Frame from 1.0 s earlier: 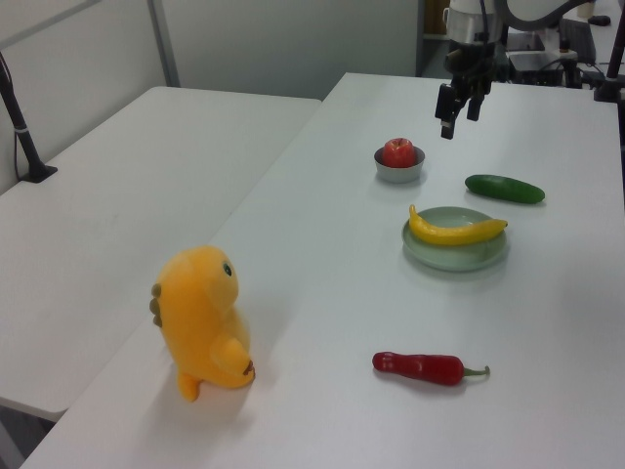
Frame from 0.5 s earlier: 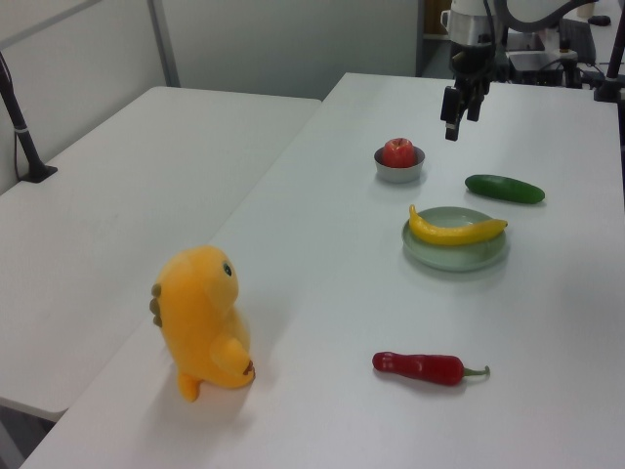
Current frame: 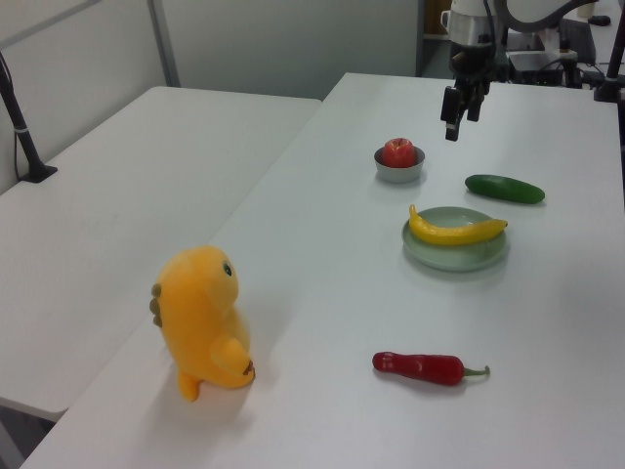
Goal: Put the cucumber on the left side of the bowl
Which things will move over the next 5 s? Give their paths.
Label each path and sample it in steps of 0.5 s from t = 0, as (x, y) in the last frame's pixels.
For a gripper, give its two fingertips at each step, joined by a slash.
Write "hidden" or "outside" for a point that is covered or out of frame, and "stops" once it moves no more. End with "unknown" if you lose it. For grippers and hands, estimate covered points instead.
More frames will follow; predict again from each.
green cucumber: (504, 189) (504, 189) (504, 189) (504, 189) (504, 189) (504, 189) (502, 188) (480, 170) (442, 158) (409, 170) (392, 182)
gripper: (472, 122)/(453, 140) (473, 125)/(454, 144) (483, 126)/(464, 145) (511, 133)/(496, 155) (514, 149)/(501, 172) (514, 170)/(503, 194) (506, 184)/(501, 196) (483, 167)/(477, 179) (444, 155)/(438, 167) (413, 167)/(407, 179) (395, 181)/(388, 192)

